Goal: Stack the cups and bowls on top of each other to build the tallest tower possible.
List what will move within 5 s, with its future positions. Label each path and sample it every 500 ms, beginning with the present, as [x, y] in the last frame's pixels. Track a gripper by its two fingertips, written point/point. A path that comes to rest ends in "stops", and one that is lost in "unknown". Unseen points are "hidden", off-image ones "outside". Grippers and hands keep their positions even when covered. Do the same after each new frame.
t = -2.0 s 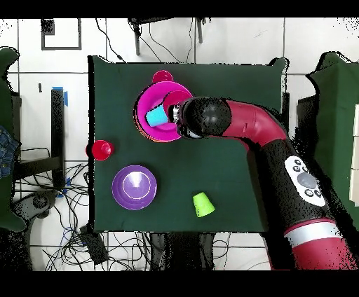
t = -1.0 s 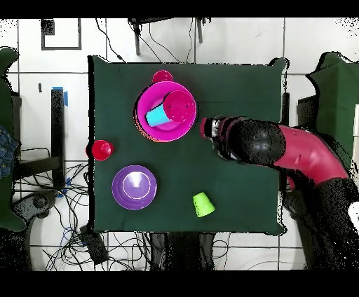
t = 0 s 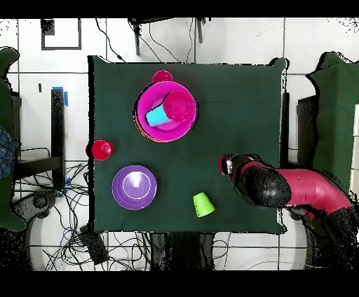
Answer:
gripper: [230, 154]/[230, 154] [223, 170]/[233, 169] [217, 177]/[227, 172] [202, 180]/[209, 172] [206, 181]/[214, 172] [211, 182]/[218, 173] [213, 188]/[220, 179] [218, 195]/[225, 187] [211, 203]/[216, 195] [203, 210]/[207, 202] [204, 211]/[209, 202]

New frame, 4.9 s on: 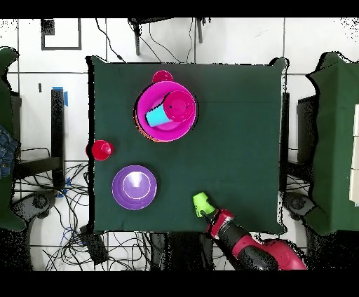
gripper: [202, 211]/[207, 203] [206, 211]/[211, 202] [207, 210]/[212, 202] [211, 212]/[215, 204] [212, 216]/[217, 207] [215, 214]/[220, 205] [219, 212]/[224, 203] [216, 210]/[221, 202] [213, 211]/[217, 203] [211, 214]/[215, 205] [210, 214]/[215, 205]

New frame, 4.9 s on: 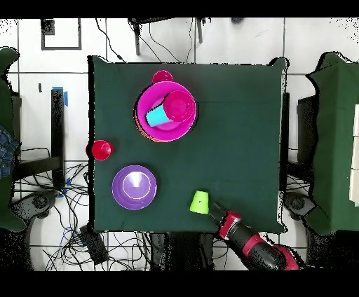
gripper: [210, 214]/[215, 205] [209, 214]/[213, 206] [207, 215]/[211, 206] [206, 217]/[210, 209] [205, 218]/[209, 209] [205, 219]/[208, 210] [203, 218]/[207, 210] [204, 216]/[208, 208] [205, 212]/[210, 204] [208, 207]/[214, 199] [207, 204]/[213, 196]

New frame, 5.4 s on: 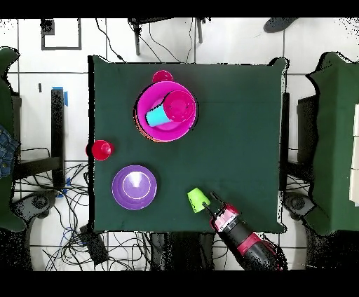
lime green cup: [198, 201] [199, 200] [194, 202] [194, 202] [196, 202] [194, 201] [195, 202] [195, 202] [192, 194] [184, 180] [177, 173]
gripper: [205, 202]/[212, 195] [205, 203]/[212, 195] [209, 205]/[215, 197] [212, 206]/[218, 198] [207, 210]/[212, 202] [198, 216]/[203, 208] [198, 220]/[202, 211] [199, 221]/[203, 212] [198, 211]/[203, 202] [192, 185]/[200, 179] [188, 178]/[197, 173]

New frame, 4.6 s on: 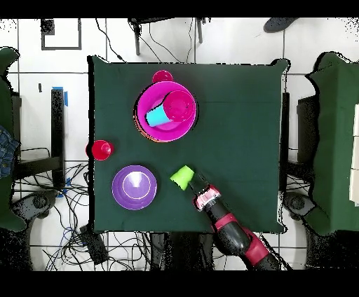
lime green cup: [182, 177] [176, 171] stops
gripper: [192, 185]/[200, 179] [188, 178]/[197, 173] [196, 179]/[205, 174] [196, 185]/[204, 179] [186, 176]/[196, 172] [187, 182]/[197, 179] [185, 187]/[196, 184] [171, 192]/[181, 189] [167, 196]/[177, 193] [167, 200]/[178, 198] [167, 201]/[178, 199]

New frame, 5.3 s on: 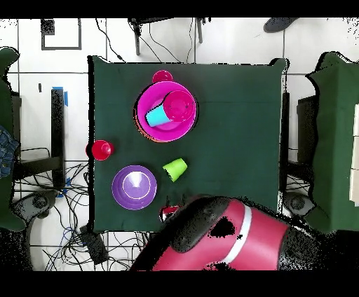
lime green cup: [175, 169] [175, 169] [175, 169] [175, 169] [175, 169] [175, 169] [176, 169] [177, 168] [178, 167] [183, 164] [184, 160]
gripper: [171, 195]/[181, 194] [174, 187]/[184, 186] [171, 182]/[182, 182] [170, 181]/[181, 180] [173, 179]/[183, 179] [173, 178]/[183, 178] [175, 177]/[185, 178] [179, 175]/[189, 176] [181, 172]/[191, 173] [184, 163]/[195, 164] [184, 159]/[195, 160]

